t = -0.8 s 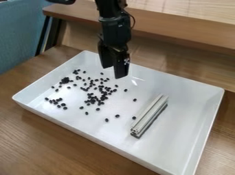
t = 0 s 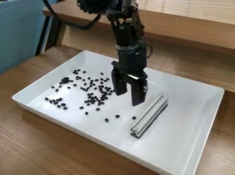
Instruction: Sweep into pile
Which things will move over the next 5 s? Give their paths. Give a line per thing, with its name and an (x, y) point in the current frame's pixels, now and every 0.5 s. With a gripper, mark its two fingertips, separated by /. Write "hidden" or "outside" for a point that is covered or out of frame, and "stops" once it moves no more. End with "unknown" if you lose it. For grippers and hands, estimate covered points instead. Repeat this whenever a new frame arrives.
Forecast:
silver aluminum bar: (149, 116) (149, 116) (149, 116) (150, 116) (148, 118) (143, 124) (136, 121) (116, 110) (96, 100) (82, 90) (82, 81)
black beans: (87, 93) (87, 93) (87, 93) (87, 93) (87, 93) (87, 93) (87, 93) (86, 92) (83, 89) (79, 85) (80, 81)
black robot gripper: (121, 94)/(138, 104) (124, 94)/(145, 104) (137, 107)/(159, 119) (144, 112)/(159, 121) (145, 117)/(157, 125) (140, 123)/(151, 131) (131, 119)/(141, 128) (112, 108)/(121, 117) (93, 99)/(100, 108) (80, 89)/(86, 97) (80, 80)/(85, 88)

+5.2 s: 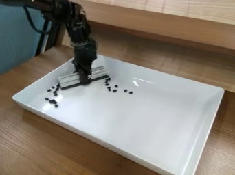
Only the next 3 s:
silver aluminum bar: (83, 78) (83, 78) (83, 80) (82, 84) stops
black robot gripper: (81, 76)/(86, 84) (81, 76)/(87, 85) (79, 77)/(90, 90) (79, 75)/(91, 86) (81, 69)/(94, 77) (88, 70)/(105, 78) (96, 70)/(116, 79)

